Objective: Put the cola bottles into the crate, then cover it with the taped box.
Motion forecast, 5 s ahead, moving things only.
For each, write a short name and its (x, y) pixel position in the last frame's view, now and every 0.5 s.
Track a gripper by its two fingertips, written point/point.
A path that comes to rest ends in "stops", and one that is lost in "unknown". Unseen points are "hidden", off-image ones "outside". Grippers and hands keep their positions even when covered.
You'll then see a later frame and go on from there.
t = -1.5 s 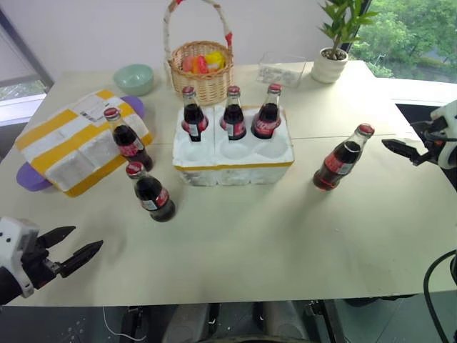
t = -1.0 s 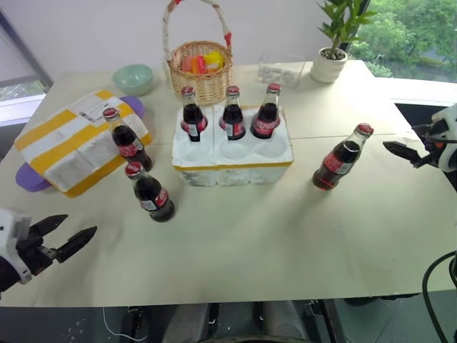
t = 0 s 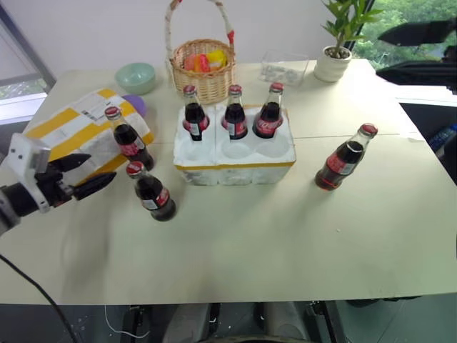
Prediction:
glass cola bottle: (130, 142) (130, 142) (130, 142) (133, 138) (145, 117) (158, 96) (194, 69) (231, 43) (203, 71) (193, 99) (196, 116)
left gripper: (91, 155)/(116, 173) (106, 148)/(128, 164) (121, 142)/(141, 156) (132, 135)/(150, 149) (147, 118)/(162, 134) (161, 100)/(174, 119) (196, 69)/(207, 94) (230, 36)/(241, 69) (204, 70)/(213, 98) (194, 100)/(203, 125) (197, 116)/(202, 137)
right gripper: (378, 38)/(375, 73) (371, 50)/(369, 85) (364, 62)/(363, 97) (363, 68)/(362, 103) (368, 75)/(364, 107) (373, 81)/(366, 111) (375, 86)/(367, 116) (377, 88)/(367, 117) (377, 89)/(367, 118) (376, 90)/(366, 119) (379, 92)/(370, 121)

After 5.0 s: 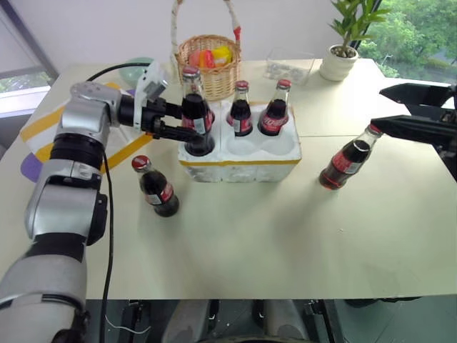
glass cola bottle: (196, 116) (197, 123) (197, 130) (197, 136) stops
glass cola bottle: (152, 192) (152, 192) (152, 192) (152, 192) (152, 192) (152, 192) (152, 192) (137, 176) (192, 141) (218, 111) (238, 100)
left gripper: (197, 116)/(202, 137) (163, 120)/(167, 147) (129, 125)/(131, 157) (94, 133)/(96, 169) (115, 175)/(116, 212) (136, 178)/(149, 209) (151, 183)/(167, 208) (146, 171)/(163, 200) (206, 141)/(219, 166) (232, 116)/(244, 134) (250, 106)/(261, 126)
right gripper: (379, 92)/(370, 121) (334, 89)/(328, 124) (288, 86)/(286, 127) (231, 102)/(232, 145) (229, 112)/(229, 148) (254, 96)/(250, 134) (258, 98)/(255, 136) (281, 108)/(277, 146) (293, 110)/(287, 148) (317, 101)/(307, 138) (318, 102)/(307, 137)

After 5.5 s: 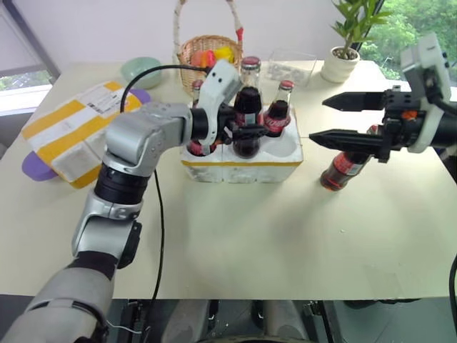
glass cola bottle: (248, 111) (244, 118) (240, 136) stops
glass cola bottle: (344, 159) (344, 159) (344, 159) (344, 159) (344, 159) (344, 159) (345, 158) (348, 158) (369, 96) (298, 107) (274, 134)
left gripper: (256, 114)/(268, 130) (252, 121)/(261, 137) (249, 124)/(268, 143) (230, 81)/(241, 113) (186, 146)/(179, 182) (197, 138)/(193, 173) (202, 140)/(198, 175) (205, 141)/(201, 177) (202, 138)/(201, 175) (199, 135)/(199, 171) (195, 134)/(199, 170)
right gripper: (322, 103)/(309, 136) (325, 102)/(311, 135) (328, 101)/(314, 132) (337, 104)/(323, 134) (372, 133)/(358, 166) (381, 167)/(357, 181) (368, 163)/(342, 169) (355, 156)/(330, 161) (358, 94)/(333, 103) (294, 107)/(271, 116) (271, 128)/(254, 145)

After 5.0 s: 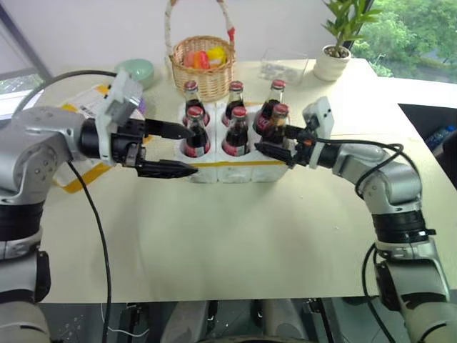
white foam box with yellow tape: (84, 140) (84, 140) (86, 136) (87, 129) (86, 102) (118, 75) (200, 81) (249, 94) (248, 101) (247, 108) (245, 111)
left gripper: (195, 134)/(199, 170) (75, 167)/(96, 187) (50, 164)/(66, 183) (49, 157)/(57, 172) (43, 137)/(50, 149) (64, 105)/(70, 117) (130, 86)/(133, 99) (170, 75)/(172, 90) (158, 53)/(170, 75) (146, 30)/(168, 60) (174, 32)/(195, 59)
right gripper: (271, 128)/(254, 145) (337, 106)/(326, 133) (345, 106)/(338, 142) (345, 106)/(339, 145) (349, 111)/(343, 149) (354, 122)/(347, 158) (358, 129)/(349, 163) (359, 131)/(350, 165) (357, 129)/(347, 162) (354, 127)/(345, 160) (354, 126)/(343, 158)

